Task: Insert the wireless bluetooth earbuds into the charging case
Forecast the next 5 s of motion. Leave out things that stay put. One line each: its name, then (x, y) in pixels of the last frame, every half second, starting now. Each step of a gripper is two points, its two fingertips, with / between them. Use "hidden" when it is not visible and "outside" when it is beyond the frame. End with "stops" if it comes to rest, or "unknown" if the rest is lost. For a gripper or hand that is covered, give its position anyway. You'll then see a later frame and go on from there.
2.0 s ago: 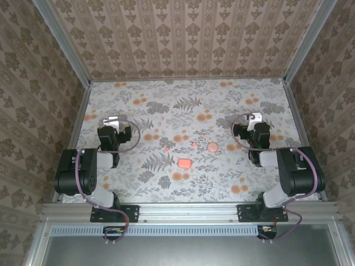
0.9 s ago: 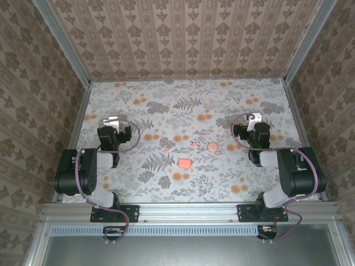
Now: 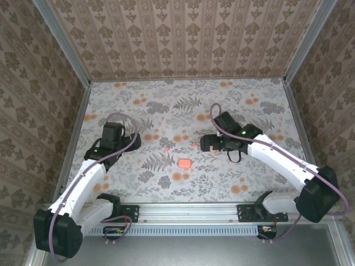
pink charging case: (185, 163) (185, 163) (185, 163) (185, 163) hidden hidden (181, 134) (178, 135) stops
robot's left gripper: (118, 141)/(136, 138) (121, 151)/(139, 147) (122, 152)/(139, 148) (122, 152)/(139, 148) (128, 150)/(143, 148) (144, 142)/(157, 146) (157, 142)/(167, 151) (166, 142)/(173, 153) (170, 137)/(177, 146) (173, 138)/(177, 143) (176, 138)/(179, 141)
robot's right gripper: (205, 145)/(225, 143) (180, 163)/(197, 160) (178, 165)/(193, 163) (179, 165)/(191, 163) (180, 161)/(191, 160) (183, 145)/(193, 145) (180, 137)/(189, 137) (173, 138)/(179, 138) (170, 141)/(176, 141) (171, 141)/(177, 140) (183, 139)/(192, 134)

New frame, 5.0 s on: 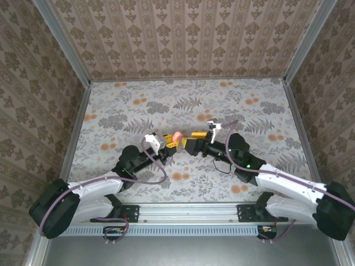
pink charging case: (177, 136) (186, 144) (189, 151) (190, 153) (191, 155) (192, 157) (189, 161) (188, 161) (189, 159) (190, 156) (191, 155)
robot's left gripper: (176, 138)/(179, 141) (185, 145)/(186, 148) (188, 152)/(188, 155) (189, 154)/(189, 157) (190, 151)/(190, 161) (185, 151)/(186, 164) (186, 156)/(186, 167) (186, 158)/(186, 165) (186, 158)/(186, 162) (187, 156)/(187, 159) (188, 153)/(188, 160)
robot's right gripper: (183, 139)/(192, 134) (197, 152)/(203, 138) (197, 163)/(197, 148) (193, 159)/(192, 151) (194, 159)/(193, 154) (196, 158)/(196, 154) (193, 163)/(192, 159) (191, 163)/(191, 159) (191, 162)/(190, 156) (195, 161)/(194, 149) (194, 159)/(193, 155)

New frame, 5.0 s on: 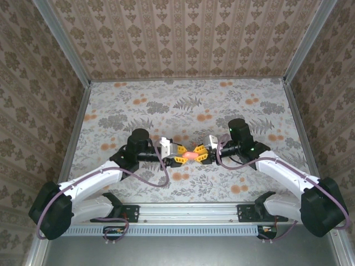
pink charging case: (191, 155) (190, 156) (190, 156) (189, 155) (185, 148) (181, 141) (173, 136) (161, 135) (148, 134) stops
robot's left gripper: (188, 153)/(188, 160) (188, 155)/(188, 164) (188, 156)/(188, 161) (188, 156)/(188, 160) (187, 155)/(187, 158) (184, 151)/(185, 154) (165, 134)/(167, 136) (146, 131)/(149, 132) (147, 138)/(150, 139) stops
robot's right gripper: (194, 158)/(193, 155) (194, 159)/(193, 155) (193, 160)/(192, 156) (193, 158)/(192, 149) (196, 151)/(196, 142) (195, 145)/(197, 136) (193, 130)/(198, 125) (185, 138)/(193, 133) (189, 143)/(195, 138) (192, 146)/(197, 141) (193, 145)/(197, 141)

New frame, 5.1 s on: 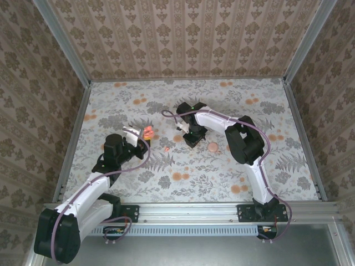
pink charging case: (148, 132) (156, 133) (165, 134) (172, 134) (177, 132) stops
robot's left gripper: (147, 137)/(150, 138) (151, 137)/(153, 138) (164, 139)/(166, 140) (171, 138)/(173, 140) (177, 136)/(179, 138) stops
robot's right gripper: (193, 145)/(197, 141) (195, 146)/(198, 143) (197, 140)/(200, 139) (196, 131)/(199, 130) (188, 124)/(191, 123) (182, 126)/(185, 125) (180, 128)/(183, 126) (179, 128)/(183, 126) (176, 130)/(182, 127) (176, 127)/(184, 123) (185, 122)/(191, 119)

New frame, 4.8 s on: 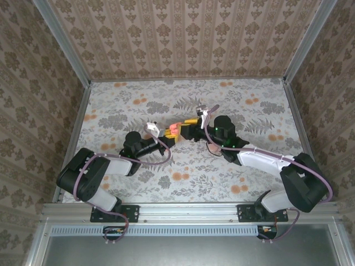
pink charging case: (176, 129) (178, 131) (159, 127) (140, 126) (128, 126) stops
pink earbud: (180, 130) (182, 132) (162, 128) (143, 126) (131, 126) stops
robot's left gripper: (176, 133)/(178, 135) (177, 134)/(179, 137) (162, 132)/(164, 133) (137, 132)/(139, 132) (128, 132)/(130, 132) stops
robot's right gripper: (179, 125)/(185, 122) (191, 130)/(197, 125) (192, 135)/(198, 132) (171, 140)/(178, 138) (161, 142)/(167, 140) (159, 146)/(165, 145) (156, 150)/(161, 148) (158, 156)/(162, 154) (163, 153)/(169, 151) (161, 161)/(168, 160) (162, 162)/(169, 161)

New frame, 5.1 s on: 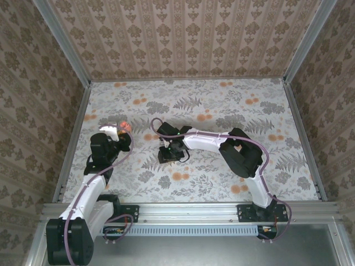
pink charging case: (125, 126) (125, 126) (125, 126) (125, 128) (125, 128) (125, 129) (125, 129) (128, 128) (148, 133) (163, 135) (169, 133)
pink earbud: (128, 126) (128, 126) (128, 126) (128, 128) (128, 128) (128, 128) (128, 128) (131, 127) (151, 133) (166, 135) (172, 133)
robot's left gripper: (126, 132)/(128, 132) (126, 132)/(128, 132) (125, 132)/(128, 132) (126, 133)/(128, 133) (126, 134)/(129, 133) (126, 134)/(129, 133) (126, 134)/(129, 133) (126, 133)/(129, 133) (150, 137)/(153, 137) (169, 140)/(171, 141) (170, 137)/(172, 138)
robot's right gripper: (163, 161)/(169, 160) (165, 154)/(170, 154) (164, 151)/(171, 150) (162, 148)/(170, 146) (163, 152)/(170, 150) (163, 152)/(169, 150) (164, 152)/(169, 150) (167, 153)/(170, 152) (178, 144)/(182, 143) (182, 132)/(185, 131) (188, 132)/(193, 131)

